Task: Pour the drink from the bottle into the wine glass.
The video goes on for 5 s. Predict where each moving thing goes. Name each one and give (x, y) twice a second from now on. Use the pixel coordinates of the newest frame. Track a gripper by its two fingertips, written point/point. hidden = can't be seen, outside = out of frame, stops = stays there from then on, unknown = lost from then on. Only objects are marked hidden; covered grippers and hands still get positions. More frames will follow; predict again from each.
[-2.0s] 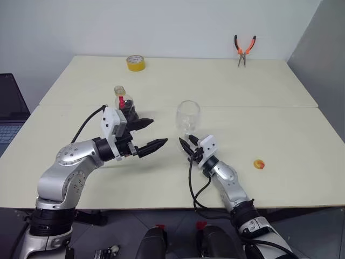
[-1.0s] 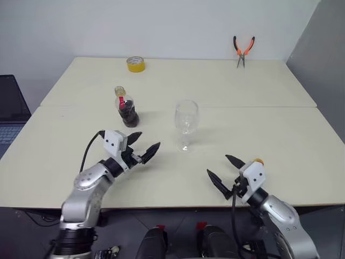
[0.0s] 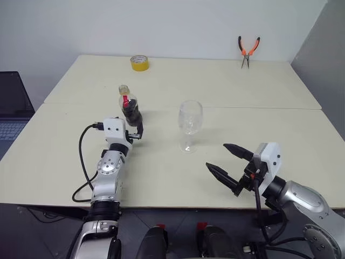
plastic bottle of dark drink: (130, 107) (130, 107) (130, 107) (129, 106) (131, 103) (142, 98) (158, 87) (165, 85) (169, 86) (171, 83) (171, 81)
left gripper: (117, 117)/(141, 119) (121, 113)/(144, 115) (121, 110)/(144, 111) (122, 107)/(136, 109) (125, 104)/(137, 106) (135, 99)/(148, 103) (151, 88)/(160, 95) (158, 81)/(162, 90) (165, 80)/(163, 90) (168, 77)/(165, 87) (168, 74)/(165, 84)
right gripper: (206, 163)/(223, 145) (202, 162)/(218, 141) (197, 160)/(214, 140) (197, 158)/(214, 138) (199, 155)/(217, 134) (202, 150)/(220, 128) (203, 139)/(221, 118) (200, 130)/(220, 112) (194, 129)/(213, 111) (191, 129)/(210, 111) (189, 131)/(207, 114)

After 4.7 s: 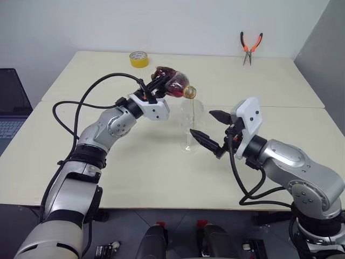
right gripper: (190, 129)/(209, 112) (188, 132)/(207, 115) (188, 132)/(207, 115) (189, 133)/(208, 116) (191, 135)/(210, 118) (191, 135)/(211, 119) (191, 135)/(210, 118) (190, 135)/(209, 118) stops

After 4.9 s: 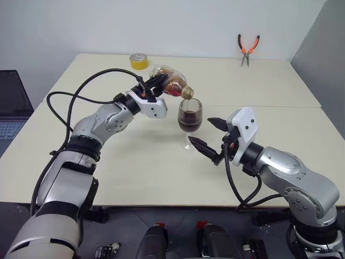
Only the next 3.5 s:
plastic bottle of dark drink: (170, 81) (162, 86) (136, 103) (128, 108) (124, 109) stops
left gripper: (167, 75)/(164, 85) (157, 81)/(159, 90) (130, 104)/(143, 107) (121, 109)/(134, 111) (117, 110)/(130, 112) (117, 110)/(130, 111) (115, 111)/(134, 112) (110, 114)/(134, 117)
right gripper: (188, 137)/(207, 119) (186, 139)/(205, 119) (183, 149)/(200, 125) (182, 148)/(198, 123) (180, 145)/(196, 119) (180, 145)/(196, 119) (180, 145)/(196, 120) (182, 147)/(198, 122)

